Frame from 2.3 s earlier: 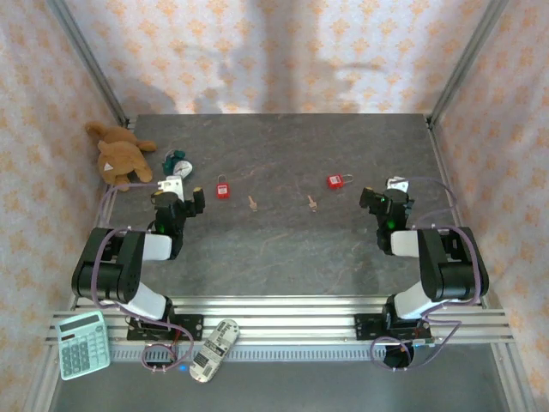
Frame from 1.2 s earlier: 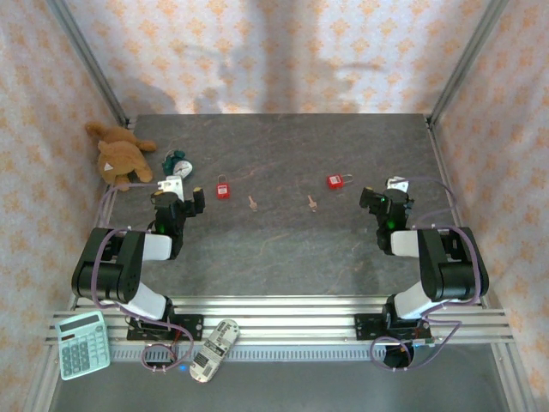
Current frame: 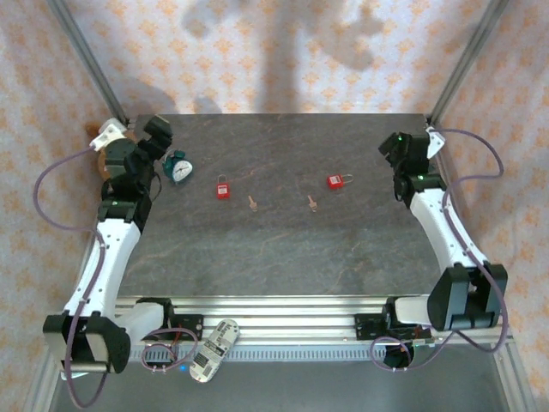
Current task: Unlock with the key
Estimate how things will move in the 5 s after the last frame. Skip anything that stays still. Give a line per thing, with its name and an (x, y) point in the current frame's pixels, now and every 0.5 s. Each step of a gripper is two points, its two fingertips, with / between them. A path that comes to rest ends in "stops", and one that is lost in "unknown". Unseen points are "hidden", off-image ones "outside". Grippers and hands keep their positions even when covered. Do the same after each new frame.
red padlock: (337, 181) (337, 181) (337, 181) (336, 184) (346, 191) (348, 193) (347, 193) (346, 194) (319, 200) (289, 217) (284, 226)
robot's left gripper: (137, 143)/(158, 121) (195, 140)/(214, 125) (214, 162)/(236, 152) (214, 161)/(236, 151) (215, 161)/(236, 151) (216, 161)/(237, 151) (216, 161)/(238, 151) (217, 162)/(238, 151) (217, 162)/(238, 151) (203, 159)/(224, 147) (203, 159)/(224, 147)
robot's right gripper: (394, 142)/(417, 162) (348, 157)/(373, 169) (334, 170)/(359, 178) (332, 178)/(357, 184) (347, 192)/(373, 197) (339, 188)/(359, 192) (339, 192)/(356, 195) (341, 193)/(351, 194) (330, 189)/(340, 190) (281, 218)/(291, 215) (279, 227)/(295, 220)

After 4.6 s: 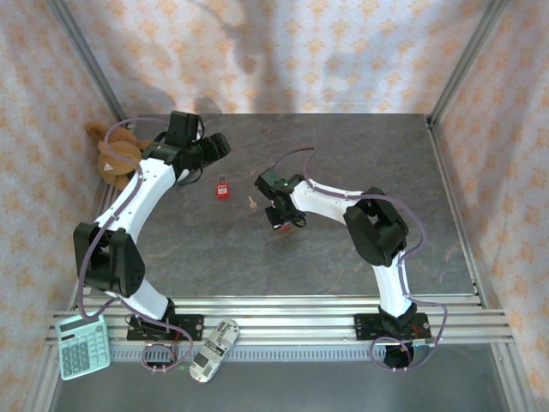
red padlock: (284, 223) (284, 227) (293, 215) (292, 216) (291, 216) (289, 217) (285, 218) stops
robot's left gripper: (203, 159)/(224, 147) (204, 159)/(224, 147) (205, 160)/(225, 148) (206, 161)/(226, 149) (207, 161)/(227, 149) (207, 162)/(227, 150) (210, 162)/(231, 151) (221, 160)/(245, 154) (238, 167)/(261, 165) (237, 171)/(260, 170) (237, 171)/(260, 171)
robot's right gripper: (279, 223)/(289, 219) (281, 228)/(297, 220) (300, 221)/(317, 215) (298, 208)/(316, 206) (287, 206)/(305, 205) (279, 211)/(296, 211) (284, 203)/(300, 204) (320, 190)/(335, 195) (317, 200)/(323, 204) (314, 210)/(319, 215) (313, 206)/(316, 210)

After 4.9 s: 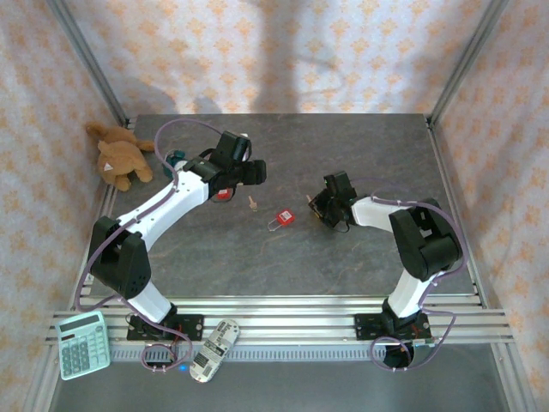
small metal key: (311, 203) (310, 205) (310, 201) (312, 190) (308, 180) (296, 182) (286, 183) (282, 181) (279, 184) stops
robot's left gripper: (237, 171)/(260, 171) (237, 171)/(260, 171) (237, 170)/(260, 169) (235, 175)/(258, 177) (261, 185)/(276, 195) (271, 189)/(283, 202) (275, 191)/(285, 204) (277, 191)/(284, 199) (277, 189)/(281, 193) (280, 192)/(280, 192) (281, 193)/(281, 193)
robot's right gripper: (313, 207)/(316, 211) (314, 207)/(316, 209) (319, 202)/(319, 202) (320, 186)/(320, 186) (312, 179)/(312, 179) (297, 184)/(297, 184) (288, 183)/(288, 183) (283, 181)/(283, 181) (282, 184)/(282, 184) (281, 184)/(282, 184) (290, 181)/(296, 182)

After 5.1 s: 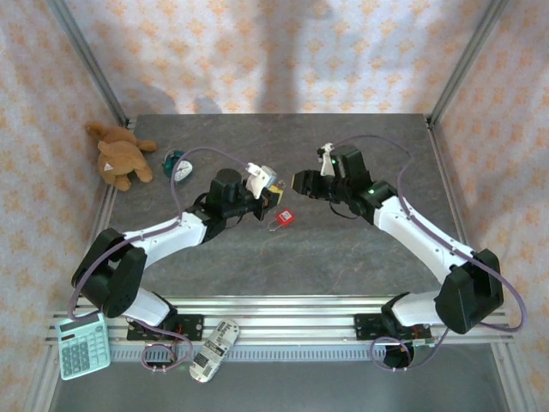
small metal key: (280, 185) (284, 191) (285, 193) (286, 193) (287, 194) (299, 193) (319, 193) (330, 194) (336, 198) stops
robot's left gripper: (281, 192)/(281, 192) (284, 196)/(284, 196) (287, 201)/(287, 201) (289, 203)/(289, 203) (289, 204)/(289, 204) (282, 197)/(291, 202) (252, 173)/(271, 181) (280, 198)/(294, 215) (276, 205)/(288, 221) (275, 213)/(287, 226) (275, 216)/(283, 224)
robot's right gripper: (294, 182)/(304, 184) (293, 188)/(305, 190) (284, 188)/(292, 188) (285, 188)/(288, 188) (287, 188)/(287, 188) (292, 186)/(292, 186) (321, 169)/(321, 169) (344, 178)/(344, 178) (350, 180)/(350, 180) stops

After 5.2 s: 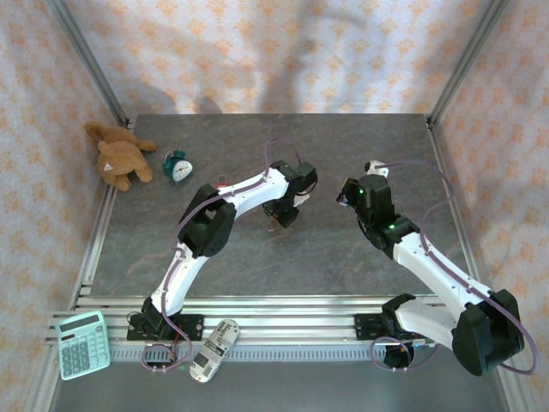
red padlock: (280, 218) (284, 214) (289, 215) (297, 218) (295, 222) stops
small metal key: (339, 199) (333, 197) (322, 198) (309, 199) (304, 202) (301, 205) stops
robot's left gripper: (275, 216)/(282, 224) (274, 208)/(282, 214) (285, 214)/(293, 220) (292, 213)/(299, 221) (289, 218)/(296, 225) (288, 218)/(294, 225) (287, 218)/(294, 225) (288, 218)/(295, 224) stops
robot's right gripper: (350, 181)/(351, 181) (344, 183)/(344, 183) (328, 184)/(328, 184) (314, 186)/(314, 186) (307, 189)/(307, 189) (304, 191)/(304, 191) (303, 196)/(303, 196) (304, 195)/(304, 195) (305, 194)/(305, 194) (303, 196)/(304, 196) (303, 198)/(303, 198)

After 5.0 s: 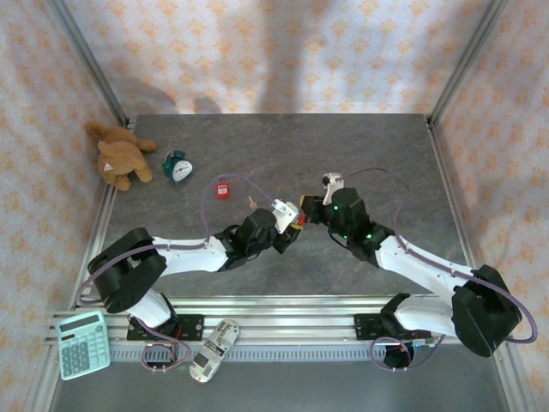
red padlock: (298, 222) (298, 222) (298, 221) (298, 222) (295, 215) (285, 206) (282, 194) (287, 211) stops
small metal key: (302, 209) (303, 208) (301, 209) (300, 209) (299, 201) hidden (296, 191) (301, 215) stops
robot's left gripper: (292, 219)/(299, 225) (292, 218)/(299, 224) (292, 217)/(299, 223) (292, 218)/(299, 224) (287, 209)/(295, 216) (278, 199)/(286, 206) (277, 192)/(280, 200) (284, 210)/(284, 215) stops
robot's right gripper: (303, 198)/(303, 198) (306, 198)/(306, 198) (302, 200)/(302, 200) (301, 205)/(301, 205) (304, 200)/(312, 200) (324, 187)/(333, 188) (327, 181)/(340, 184) (320, 187)/(326, 188) (305, 204)/(308, 204) (302, 211)/(307, 211) (302, 212)/(306, 213)

